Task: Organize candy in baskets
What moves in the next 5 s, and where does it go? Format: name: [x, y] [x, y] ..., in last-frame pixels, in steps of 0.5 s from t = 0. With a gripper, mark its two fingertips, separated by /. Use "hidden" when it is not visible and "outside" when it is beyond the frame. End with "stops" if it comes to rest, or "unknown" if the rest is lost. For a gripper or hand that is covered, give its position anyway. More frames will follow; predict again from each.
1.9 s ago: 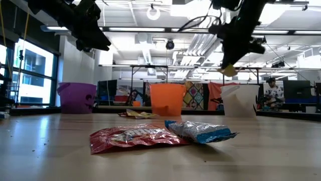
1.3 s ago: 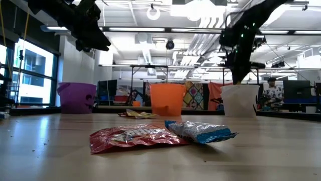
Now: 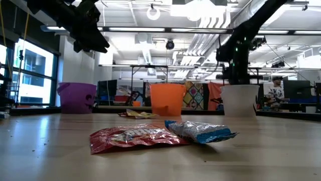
blue and silver snack packet: [200, 132] [200, 132] [199, 131] [197, 127] [195, 123] [180, 102] [160, 74] hidden hidden hidden hidden
robot's left gripper: [107, 52]/[109, 47] [107, 53]/[108, 49] [106, 47]/[106, 45] [96, 52]/[96, 52] [90, 48]/[90, 48] [93, 50]/[93, 50] [91, 47]/[91, 47] [88, 47]/[88, 47] [18, 37]/[17, 37] outside outside
robot's right gripper: [237, 99]/[239, 99] [214, 66]/[220, 68] [206, 51]/[215, 60] [183, 79]/[210, 95] [183, 131]/[216, 137] [168, 92]/[170, 93] [165, 77]/[166, 78] [167, 89]/[168, 90] [163, 69]/[169, 74] [166, 53]/[171, 58] [164, 51]/[169, 57]

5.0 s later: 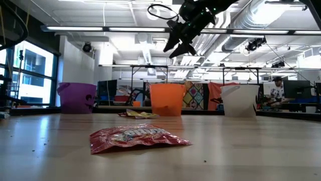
yellow candy packet: hidden hidden hidden [68, 39] [110, 10] [116, 9] [118, 49] [118, 118] [118, 118] [121, 115] [134, 104]
robot's left gripper: outside outside outside [82, 26]/[82, 26] outside outside outside [118, 5]/[118, 5] [96, 4]/[96, 4] [90, 3]/[90, 3] [90, 3]/[90, 3]
robot's right gripper: [164, 51]/[169, 57] [162, 50]/[168, 56] [170, 42]/[172, 47] [156, 19]/[157, 24] outside outside/[135, 14] [124, 3]/[124, 10] [139, 45]/[139, 47] [133, 106]/[142, 114] [125, 116]/[133, 121] [127, 122]/[128, 123]

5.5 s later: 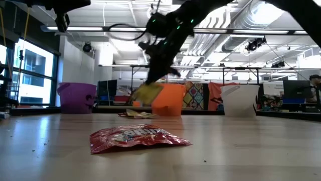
yellow candy packet: [147, 93] [191, 85] [234, 77] hidden hidden hidden hidden hidden hidden hidden hidden
red candy packet: [131, 114] [131, 114] [131, 114] [131, 114] [131, 114] [131, 113] [132, 113] [129, 110] [110, 97] [92, 84] [77, 74]
robot's left gripper: [91, 4]/[91, 4] [92, 7]/[92, 7] [95, 13]/[95, 13] [102, 27]/[102, 27] [109, 57]/[109, 57] [122, 84]/[124, 82] [122, 108]/[127, 107] [124, 116]/[128, 116] [124, 108]/[124, 108] [90, 72]/[90, 72] [71, 76]/[71, 76]
robot's right gripper: [148, 85]/[148, 85] [213, 63]/[213, 63] [231, 71]/[231, 71] [237, 96]/[238, 96] [224, 68]/[230, 68] [217, 40]/[223, 41] [216, 37]/[221, 39] [215, 37]/[220, 38] [215, 37]/[220, 38] [213, 36]/[218, 38] [210, 34]/[215, 36]

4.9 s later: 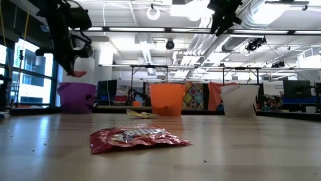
silver snack packet: hidden hidden hidden hidden hidden hidden hidden [256, 78] [180, 64] [168, 69] hidden
robot's left gripper: [72, 73]/[72, 73] [70, 74]/[75, 74] [88, 57]/[91, 56] [103, 53]/[103, 53] [104, 57]/[104, 57] stops
robot's right gripper: [211, 35]/[216, 36] [207, 32]/[211, 34] [214, 40]/[215, 41] [295, 38]/[296, 38] outside outside outside [244, 74]/[249, 78] [180, 60]/[182, 62] [168, 65]/[170, 66] [170, 88]/[172, 89]

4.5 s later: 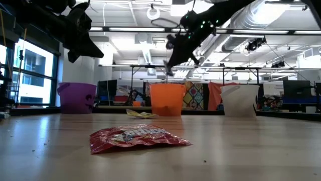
red Skittles bag: [137, 138] [137, 138] [137, 138] [137, 138] [137, 138] [137, 138] [137, 138] [136, 137] [122, 114] [113, 81] [97, 71]
robot's left gripper: [103, 56]/[103, 56] [103, 56]/[103, 56] [102, 58]/[102, 58] [100, 61]/[100, 61] [93, 67]/[93, 65] [87, 71]/[75, 59] [116, 99]/[103, 85] [122, 145]/[100, 148] [100, 129]/[99, 129] [121, 72]/[121, 72] [88, 67]/[88, 67]
robot's right gripper: [168, 65]/[170, 66] [170, 88]/[172, 89] [171, 70]/[177, 74] [221, 56]/[222, 57] [263, 44]/[263, 44] [267, 52]/[267, 52] [263, 49]/[263, 49] [262, 49]/[262, 49] [262, 49]/[262, 49] [240, 51]/[240, 51] [207, 57]/[207, 57]

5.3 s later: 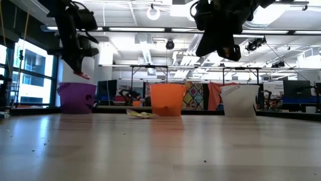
red Skittles bag: [82, 75] [85, 85] stops
yellow candy packet: [142, 115] [142, 115] [142, 115] [142, 115] [142, 115] [142, 115] [148, 94] [157, 59] [165, 29] [167, 21] [169, 17]
robot's left gripper: [80, 72]/[80, 72] [80, 74]/[86, 73] [90, 62]/[94, 61] [93, 66]/[93, 65] [119, 93]/[126, 87] [121, 115]/[130, 110] [133, 118]/[138, 114] [158, 61]/[158, 61] [171, 14]/[171, 14] [173, 3]/[173, 3] [174, 1]/[174, 1]
robot's right gripper: [200, 55]/[200, 55] [197, 53]/[197, 53] [201, 52]/[201, 52] [216, 67]/[216, 67] [219, 52]/[219, 52] [219, 49]/[219, 49] [219, 49]/[219, 49] [213, 41]/[213, 44] [194, 17]/[193, 32] [184, 6]/[182, 22] [167, 16]/[167, 23]

